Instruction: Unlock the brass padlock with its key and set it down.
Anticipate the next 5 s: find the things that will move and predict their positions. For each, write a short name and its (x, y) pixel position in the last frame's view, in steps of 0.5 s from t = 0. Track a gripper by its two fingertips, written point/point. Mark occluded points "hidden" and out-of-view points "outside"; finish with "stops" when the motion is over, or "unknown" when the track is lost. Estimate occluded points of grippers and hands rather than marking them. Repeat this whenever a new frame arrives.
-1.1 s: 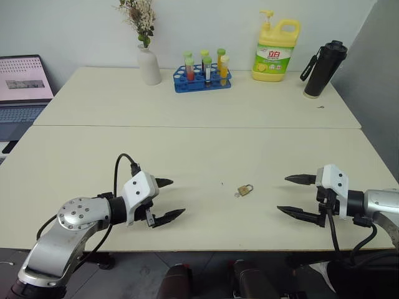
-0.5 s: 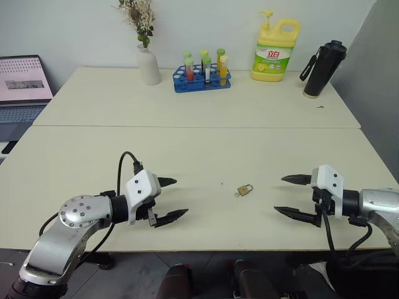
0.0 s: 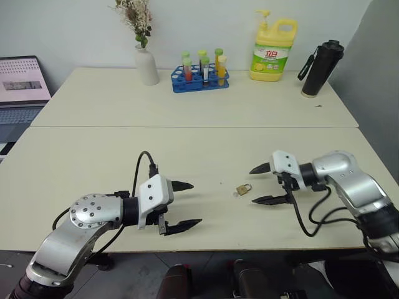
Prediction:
brass padlock: (245, 190) (245, 190) (246, 188) (250, 180) (250, 167) (247, 159) (243, 159) (244, 157) stops
small silver key: (238, 194) (238, 194) (238, 192) (241, 180) (240, 166) (236, 159) stops
left gripper: (194, 187)/(203, 220) (195, 193)/(203, 227) (195, 192)/(203, 226) (196, 182)/(207, 212) (208, 158)/(219, 186) (221, 146)/(231, 171) (227, 150)/(235, 170) (235, 157)/(235, 160) (236, 157)/(236, 159) (237, 156)/(238, 160) (236, 151)/(239, 163)
right gripper: (249, 173)/(251, 201) (240, 181)/(246, 203) (240, 185)/(242, 194) (245, 175)/(245, 185) (245, 161)/(245, 171) (243, 153)/(242, 163) stops

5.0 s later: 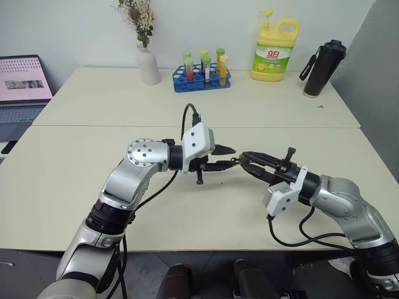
brass padlock: (246, 159) (246, 160) (246, 160) (246, 160) (245, 159) (243, 161) (246, 173) (245, 178) (243, 183) (235, 188) (230, 190)
left gripper: (236, 151)/(239, 163) (231, 148)/(239, 168) (239, 153)/(244, 165) (246, 160)/(246, 164) (245, 159)/(244, 163) (243, 160)/(242, 165) (246, 173)/(245, 178) (246, 176)/(245, 181) (244, 179)/(243, 185) (236, 185)/(235, 189) (232, 187)/(232, 191)
right gripper: (242, 153)/(241, 164) (242, 154)/(241, 166) (241, 154)/(240, 167) (240, 154)/(240, 168) (246, 153)/(243, 170) (258, 166)/(254, 181) (251, 165)/(251, 168) (250, 173)/(251, 177) (250, 182)/(250, 190) (254, 180)/(250, 210) (252, 180)/(248, 215)

